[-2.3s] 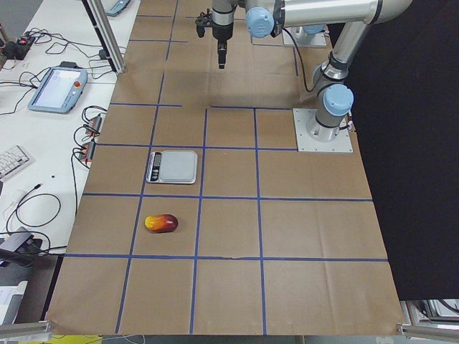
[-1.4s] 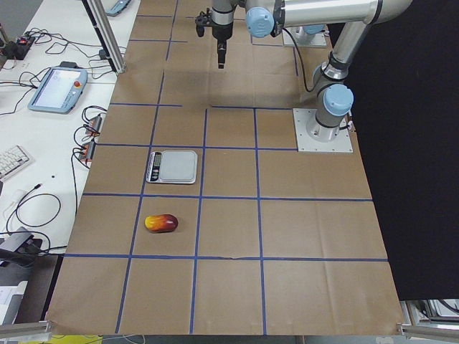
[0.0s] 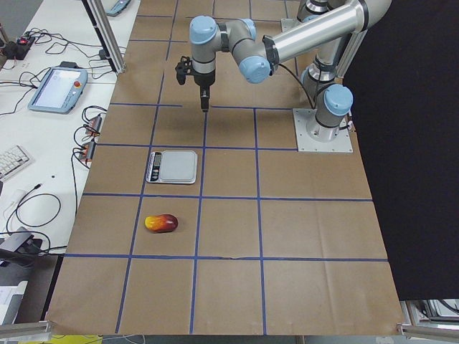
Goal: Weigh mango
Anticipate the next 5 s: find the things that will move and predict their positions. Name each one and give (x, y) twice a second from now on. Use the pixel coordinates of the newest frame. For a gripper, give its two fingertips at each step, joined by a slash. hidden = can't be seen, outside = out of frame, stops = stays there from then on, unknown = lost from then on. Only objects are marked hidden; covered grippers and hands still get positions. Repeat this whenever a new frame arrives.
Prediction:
red and yellow mango: (161, 223) (161, 223) (161, 223) (161, 223) (161, 218) (161, 199) (161, 181) (163, 175) (166, 168) (168, 162) (169, 162)
robot's left gripper: (206, 111)/(206, 95) (183, 167)/(184, 148) (160, 214)/(160, 192) (157, 228)/(157, 206) (161, 232)/(161, 211) (166, 225)/(166, 211) (163, 191)/(164, 177) (177, 168)/(178, 156) (170, 171)/(171, 159) stops

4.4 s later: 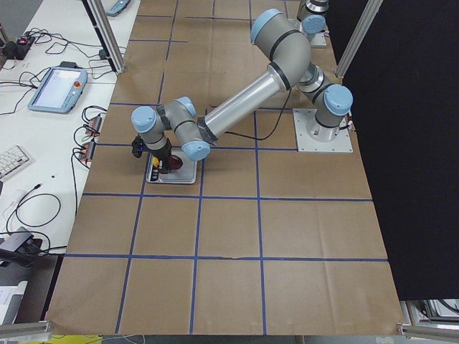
robot's left gripper: (170, 172)/(171, 160) (171, 172)/(173, 160) (172, 173)/(173, 159) (172, 172)/(174, 155) (175, 148)/(178, 131) (189, 92)/(191, 78) (204, 72)/(206, 58) (210, 71)/(212, 56) (215, 71)/(217, 57) (221, 72)/(223, 58) (223, 73)/(223, 58)

